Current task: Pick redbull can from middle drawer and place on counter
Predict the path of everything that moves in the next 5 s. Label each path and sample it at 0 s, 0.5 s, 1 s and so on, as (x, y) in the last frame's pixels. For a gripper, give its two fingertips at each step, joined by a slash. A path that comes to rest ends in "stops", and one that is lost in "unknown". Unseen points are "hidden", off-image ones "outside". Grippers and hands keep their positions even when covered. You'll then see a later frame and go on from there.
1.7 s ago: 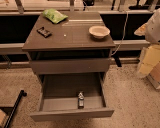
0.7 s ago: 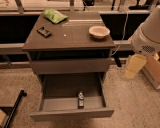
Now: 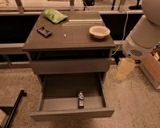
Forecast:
robot gripper with yellow fingers: (117, 82)/(123, 45) (100, 86)/(111, 57) (94, 89)/(106, 63) (91, 90)/(104, 68) (86, 90)/(103, 75) (83, 89)/(102, 79) (81, 88)/(101, 81) (78, 87)/(101, 84) (75, 89)/(97, 88) (73, 91)/(93, 93) (72, 96)/(90, 98)

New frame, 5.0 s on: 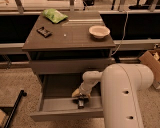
dented Red Bull can: (81, 100) (80, 100) (81, 98) (81, 94) (82, 87) (88, 72) (93, 57) (96, 49) (96, 44) (94, 35) (90, 26)
robot gripper with yellow fingers: (72, 96)/(90, 98) (76, 98)/(86, 98) (77, 96)/(85, 97) (78, 92)/(86, 93) (78, 85)/(86, 86) (84, 71)/(90, 70) (89, 57)/(95, 54) (92, 50)/(98, 45) (91, 45)/(97, 41) (89, 36)/(96, 33) (86, 27)/(94, 24)

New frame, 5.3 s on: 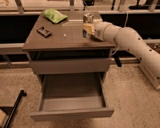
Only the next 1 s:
dented Red Bull can: (88, 25) (84, 27) (82, 29)
robot gripper with yellow fingers: (84, 26)/(92, 24) (80, 28)/(89, 25) (78, 29)/(86, 26)

